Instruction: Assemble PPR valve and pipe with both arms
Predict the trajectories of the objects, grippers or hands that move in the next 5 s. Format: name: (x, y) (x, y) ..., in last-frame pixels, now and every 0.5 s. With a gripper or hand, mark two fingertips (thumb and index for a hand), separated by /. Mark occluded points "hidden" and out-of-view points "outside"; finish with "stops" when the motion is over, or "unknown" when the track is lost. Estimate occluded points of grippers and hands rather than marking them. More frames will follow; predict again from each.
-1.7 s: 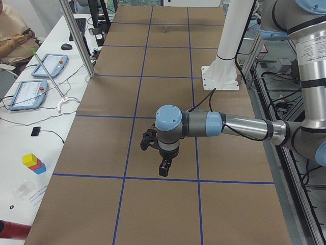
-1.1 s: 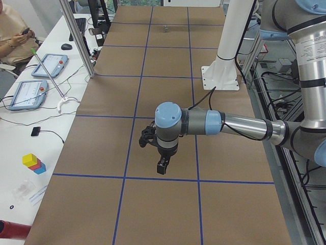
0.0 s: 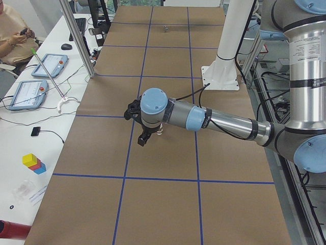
white PPR valve with handle: (159, 128) (159, 128) (159, 128) (159, 128) (159, 128) (159, 128) (159, 125) (159, 121) (160, 114) (162, 95) (164, 76)
robot's left gripper: (144, 142)/(155, 127) (149, 132)/(157, 117) (153, 127)/(160, 114) (158, 128)/(164, 115) (157, 131)/(163, 119) (155, 132)/(161, 121) (156, 132)/(161, 122) (158, 129)/(161, 124) (158, 117)/(160, 111) (161, 93)/(162, 88) (165, 77)/(165, 73)

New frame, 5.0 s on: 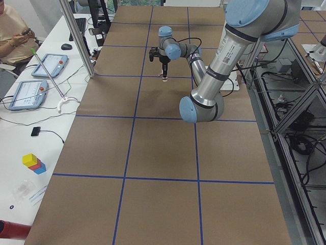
white PPR valve with handle: (165, 76) (161, 74) (158, 73) (155, 72) (156, 72) (156, 72) hidden hidden hidden hidden hidden
robot's left gripper: (165, 77)/(165, 73) (159, 72)/(158, 68) (156, 73)/(156, 69) (156, 73)/(156, 69) (156, 73)/(156, 68) (156, 70)/(156, 62) (160, 70)/(162, 62) (147, 91)/(155, 82) (140, 127)/(150, 116) (143, 137)/(154, 124) (143, 137)/(154, 125)
robot's right gripper: (164, 3)/outside (164, 3)/outside (164, 3)/outside (164, 3)/outside (164, 3)/outside (164, 3)/outside (164, 4)/(163, 1) (164, 10)/(163, 7) (164, 18)/(163, 14) (164, 25)/(163, 21) (165, 29)/(164, 24)

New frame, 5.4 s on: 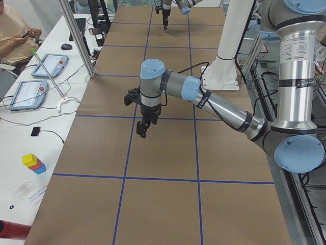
small metal pipe fitting: (166, 29) (165, 29) (165, 29) (160, 31) (156, 33) (153, 38) (153, 51) (154, 59) (156, 63) stops
hand on the right: (30, 29)/(31, 33) (30, 31)/(33, 36) (31, 34)/(35, 39) (31, 31)/(35, 35) (31, 28)/(34, 31) (31, 27)/(33, 29) (30, 30)/(30, 33) stops
robot's left gripper: (143, 137)/(154, 125) (143, 138)/(154, 126) (144, 139)/(154, 126) (146, 148)/(155, 134) (151, 159)/(159, 142) (155, 163)/(162, 145) stops
robot's right gripper: (165, 30)/(164, 26) (165, 30)/(164, 27) (165, 29)/(164, 28) (160, 29)/(160, 28) (154, 29)/(154, 28) (151, 38)/(152, 37) (151, 52)/(152, 50) (153, 61)/(154, 59) (155, 63)/(156, 61) stops

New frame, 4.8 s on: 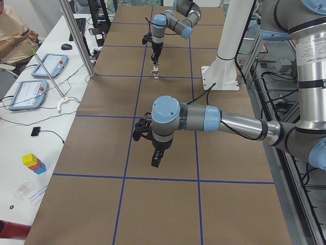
hand on the right: (30, 31)/(29, 35) (30, 31)/(28, 34) (29, 31)/(28, 34) (29, 31)/(28, 35) (29, 31)/(28, 35) (29, 31)/(28, 35) (29, 31)/(28, 35) (29, 31)/(28, 35) (29, 31)/(27, 34) (28, 28)/(26, 31) (27, 26)/(24, 29)

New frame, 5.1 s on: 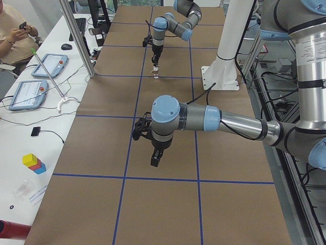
robot's left gripper: (156, 163)/(163, 146) (156, 164)/(163, 146) (156, 164)/(163, 146) (156, 163)/(163, 146) (156, 163)/(163, 146) (156, 163)/(163, 146) (156, 165)/(163, 147) (158, 169)/(164, 150) (160, 175)/(165, 156) (161, 177)/(166, 158) (162, 178)/(167, 159)
robot's right gripper: (155, 66)/(156, 64) (155, 66)/(156, 64) (155, 66)/(157, 64) (155, 67)/(157, 63) (155, 67)/(157, 63) (151, 61)/(155, 55) (146, 44)/(149, 38) (148, 25)/(148, 19) (158, 10)/(156, 5) (168, 3)/outside (171, 3)/outside

